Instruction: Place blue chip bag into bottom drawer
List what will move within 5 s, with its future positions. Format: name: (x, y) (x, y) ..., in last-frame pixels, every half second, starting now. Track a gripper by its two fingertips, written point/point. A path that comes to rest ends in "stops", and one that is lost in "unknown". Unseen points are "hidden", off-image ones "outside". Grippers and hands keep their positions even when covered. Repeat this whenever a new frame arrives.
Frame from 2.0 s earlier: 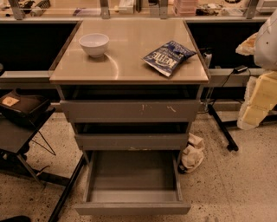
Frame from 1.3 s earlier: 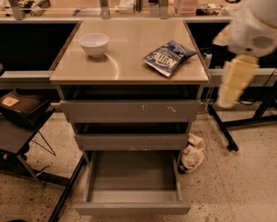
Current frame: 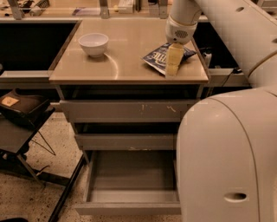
robot gripper: (170, 77)/(170, 40) (172, 77)/(170, 41) (167, 74)/(166, 41) (162, 70)/(163, 38) (161, 66)/(167, 37) (162, 67)/(168, 37) (163, 68)/(172, 36) (163, 69)/(172, 38) (164, 71)/(172, 42) (165, 71)/(171, 46) (166, 68)/(171, 49)

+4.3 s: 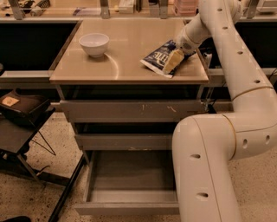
blue chip bag: (168, 58) (167, 56) (167, 55) (170, 53) (179, 52) (188, 51) (201, 51) (219, 39) (235, 16) (230, 25) (220, 43)
robot gripper: (165, 72)/(171, 45) (166, 69)/(171, 48) (167, 66)/(171, 51) (171, 64)/(174, 52) (181, 63)/(185, 50) (191, 63)/(195, 48) (204, 64)/(209, 45) (220, 55)/(228, 30) (235, 34)/(247, 4) (230, 43)/(241, 11) (220, 61)/(230, 31)

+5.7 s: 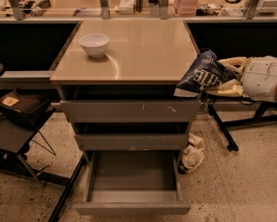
blue chip bag: (204, 75) (179, 113) (155, 150) (142, 180) (139, 180) (146, 177) (154, 171) (153, 172) (148, 176) (142, 183) (139, 185)
robot gripper: (206, 90)/(213, 65) (182, 126)/(187, 103) (157, 161)/(161, 142) (146, 191)/(149, 173) (143, 191)/(147, 173) (149, 187)/(153, 172) (156, 179)/(161, 166) (156, 179)/(160, 167) (151, 184)/(155, 171) (144, 190)/(148, 177) (142, 193)/(146, 180)

